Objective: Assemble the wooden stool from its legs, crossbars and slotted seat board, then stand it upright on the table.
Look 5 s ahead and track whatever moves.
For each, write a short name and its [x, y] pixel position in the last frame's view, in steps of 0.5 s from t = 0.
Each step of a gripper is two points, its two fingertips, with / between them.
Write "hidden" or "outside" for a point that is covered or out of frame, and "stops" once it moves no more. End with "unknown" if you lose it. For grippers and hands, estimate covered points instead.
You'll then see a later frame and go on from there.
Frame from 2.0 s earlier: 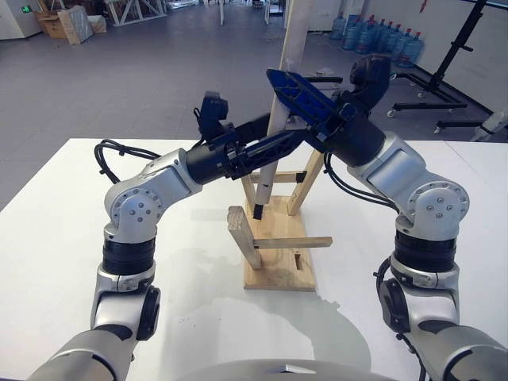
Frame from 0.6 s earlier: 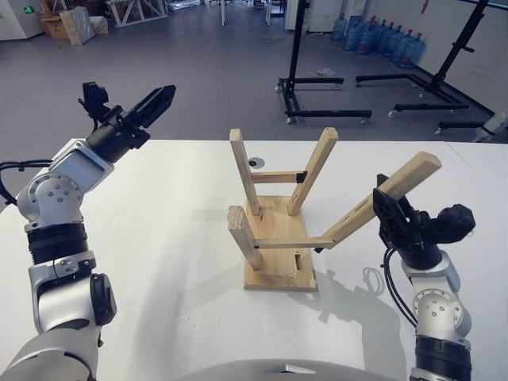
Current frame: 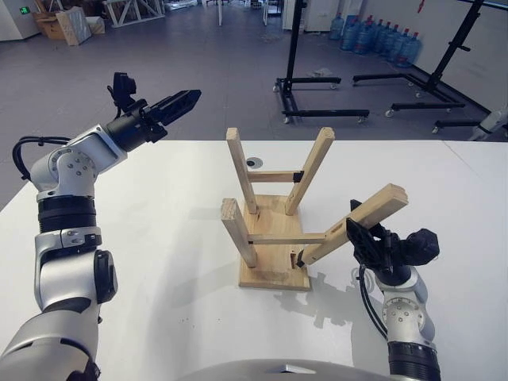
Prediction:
wooden stool leg: [353, 226] [328, 228] [331, 232] [331, 235] [327, 237] [324, 238] [321, 244] [314, 247] [317, 248] [321, 250] [326, 252]
wooden stool with slotted seat: [274, 212] [270, 214] [269, 215] [269, 215] [268, 216] [268, 216] [271, 217] [277, 217] [280, 217] [282, 217] [284, 217]
left gripper: [201, 91]/[196, 90] [211, 92]/[206, 91] [211, 92]/[206, 91] [212, 93]/[207, 92] [215, 95]/[210, 94] [218, 97]/[214, 96] [222, 98]/[216, 97] [227, 103]/[222, 101] [235, 105]/[229, 103] [243, 106]/[237, 105] [251, 108]/[245, 106]
right gripper: [348, 218]/[352, 200] [321, 218]/[327, 200] [326, 223]/[331, 204] [326, 227]/[330, 208] [320, 230]/[324, 211] [315, 233]/[320, 212] [309, 242]/[316, 220] [299, 242]/[312, 224] [302, 244]/[315, 226] [308, 247]/[320, 228] [314, 250]/[325, 230]

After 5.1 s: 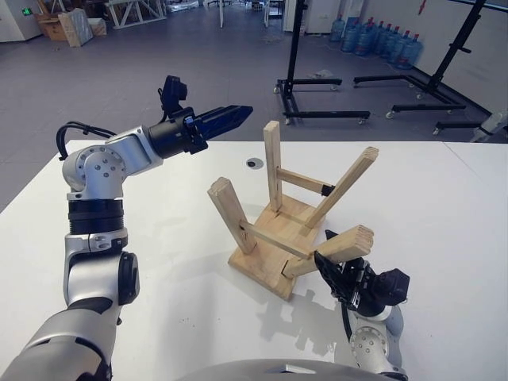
wooden stool leg: [327, 252] [309, 245] [292, 238] [282, 226] [275, 214] [269, 205] [267, 204] [269, 206] [274, 210] [277, 214] [276, 217]
wooden stool with slotted seat: [284, 217] [270, 212] [256, 207] [253, 200] [253, 191] [251, 185] [249, 185] [248, 186] [247, 189] [248, 192] [245, 195]
left gripper: [253, 108]/[247, 106] [258, 98]/[241, 94] [263, 88]/[235, 81] [263, 122]/[239, 103] [261, 167]/[245, 133] [264, 148]/[242, 96] [257, 126]/[230, 68] [220, 108]/[195, 83] [168, 64]/[129, 55] [183, 163]/[149, 138] [211, 169]/[180, 142]
right gripper: [315, 251]/[326, 230] [296, 244]/[307, 223] [277, 236]/[287, 216] [267, 224]/[279, 206] [261, 209]/[273, 194] [254, 200]/[266, 185] [252, 199]/[265, 185] [254, 201]/[266, 187] [259, 207]/[269, 191] [263, 211]/[271, 194] [261, 216]/[270, 198]

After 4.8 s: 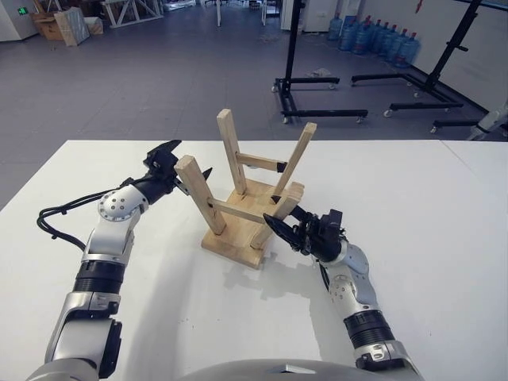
wooden stool leg: [277, 216] [274, 220] [279, 230] [283, 233] [282, 233] [282, 233] [262, 243] [266, 246] [294, 238] [318, 233] [320, 232]
wooden stool with slotted seat: [246, 194] [245, 196] [254, 201] [259, 203] [258, 203] [258, 203] [268, 211] [272, 216] [269, 215] stops
left gripper: [212, 167]/[182, 141] [209, 170]/[178, 144] [219, 177]/[188, 151] [206, 177]/[176, 149] [189, 223]/[179, 185] [203, 220]/[192, 185] [231, 178]/[209, 157] [220, 182]/[204, 160] [184, 215]/[184, 181] [166, 241]/[176, 199] [194, 232]/[201, 201]
right gripper: [264, 214]/[271, 197] [258, 219]/[268, 201] [244, 235]/[254, 214] [255, 256]/[267, 219] [339, 218]/[365, 198] [338, 161]/[371, 150] [306, 159]/[335, 143] [315, 191]/[337, 167] [335, 219]/[349, 187] [343, 239]/[350, 202] [324, 235]/[328, 209]

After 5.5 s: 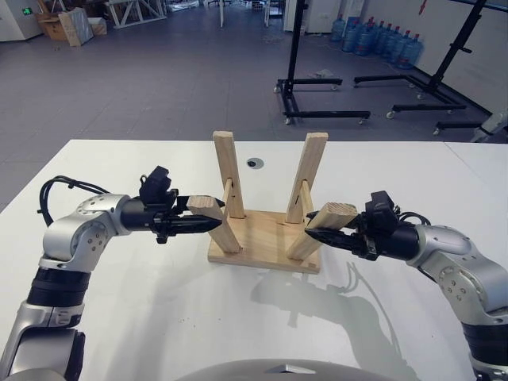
wooden stool leg: [321, 232] [315, 202] [311, 187] [310, 190] [310, 189] [314, 190] [320, 192] [320, 190] [320, 190] hidden hidden
wooden stool with slotted seat: [268, 213] [271, 215] [274, 220] [275, 226] [274, 225] [278, 225] [283, 225] [283, 224] [281, 218] [276, 186] [270, 155]
left gripper: [222, 222]/[225, 204] [228, 174]/[227, 168] [237, 150]/[233, 154] [237, 139]/[232, 152] [188, 157]/[178, 160] [169, 252]/[158, 220] [225, 292]/[219, 245] [229, 282]/[223, 238] [239, 261]/[232, 225] [232, 198]/[226, 184] [225, 136]/[221, 144]
right gripper: [305, 230]/[306, 215] [298, 182]/[300, 178] [293, 156]/[295, 162] [301, 148]/[301, 162] [354, 170]/[360, 178] [373, 251]/[389, 227] [314, 277]/[326, 234] [315, 274]/[326, 236] [315, 258]/[325, 231] [313, 199]/[320, 189] [312, 140]/[316, 148]

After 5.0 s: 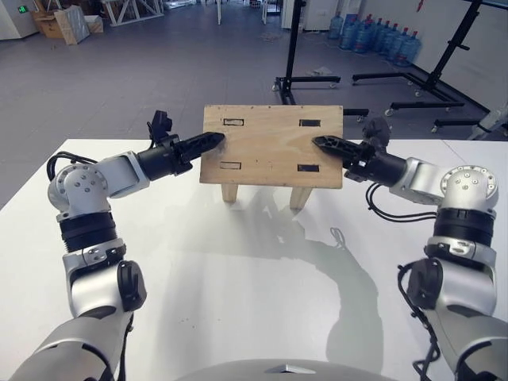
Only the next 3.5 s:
wooden stool with slotted seat: [270, 155] [250, 156] [255, 156] [253, 156] stops
left gripper: [225, 136]/[221, 144] [200, 116]/[198, 131] [210, 106]/[204, 129] [158, 94]/[152, 109] [113, 96]/[103, 103] [142, 137]/[122, 147] [146, 138]/[126, 148] [147, 136]/[127, 146]
right gripper: [312, 140]/[316, 148] [287, 121]/[292, 137] [296, 119]/[298, 146] [329, 130]/[349, 147] [356, 143]/[395, 149] [343, 150]/[379, 159] [339, 149]/[375, 159] [338, 150]/[374, 160]

